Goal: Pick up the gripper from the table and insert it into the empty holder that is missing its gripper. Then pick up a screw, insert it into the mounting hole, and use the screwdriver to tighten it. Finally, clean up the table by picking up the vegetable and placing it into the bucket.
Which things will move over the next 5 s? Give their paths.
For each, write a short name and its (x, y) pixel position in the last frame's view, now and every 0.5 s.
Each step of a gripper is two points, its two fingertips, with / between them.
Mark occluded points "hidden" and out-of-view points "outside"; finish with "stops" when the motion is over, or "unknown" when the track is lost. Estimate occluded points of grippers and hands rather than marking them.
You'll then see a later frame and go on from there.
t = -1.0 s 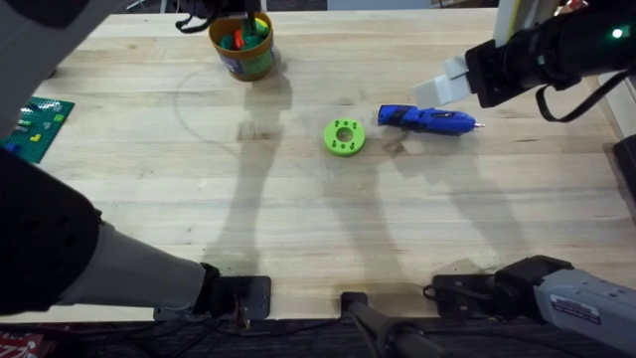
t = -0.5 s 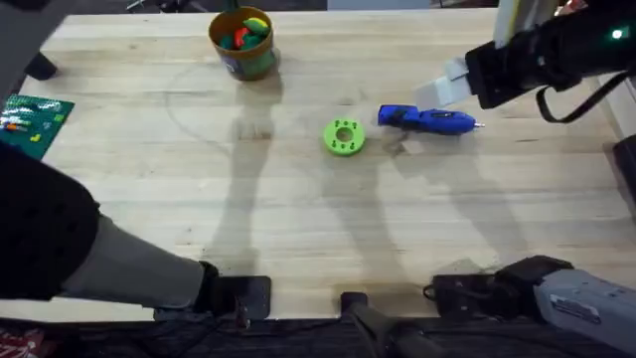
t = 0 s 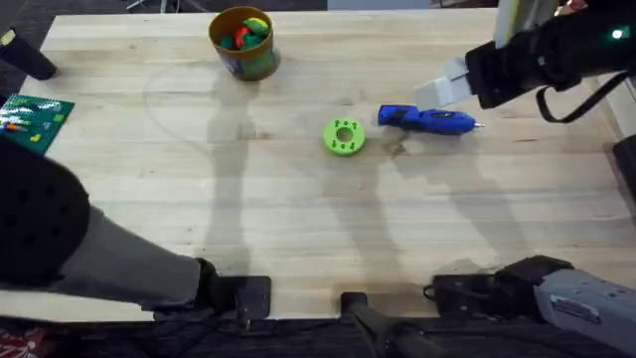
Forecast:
green toy asparagus bundle: hidden (221, 19) (227, 23) (234, 27) stops
left gripper: outside (219, 5)/(231, 7) (224, 8)/(235, 9) (229, 12)/(239, 11) (230, 14)/(237, 10) (228, 15)/(231, 7) (278, 105)/(282, 100) (277, 104)/(281, 99) (277, 105)/(281, 100) (271, 119)/(275, 105) (266, 130)/(269, 108)
right gripper: (419, 107)/(414, 89) (419, 107)/(414, 89) (419, 107)/(414, 89) (419, 107)/(414, 89) (419, 107)/(414, 89) (419, 107)/(414, 89) (419, 107)/(414, 89) (419, 107)/(414, 89) (418, 107)/(413, 89) (432, 118)/(429, 98) (442, 127)/(441, 105)

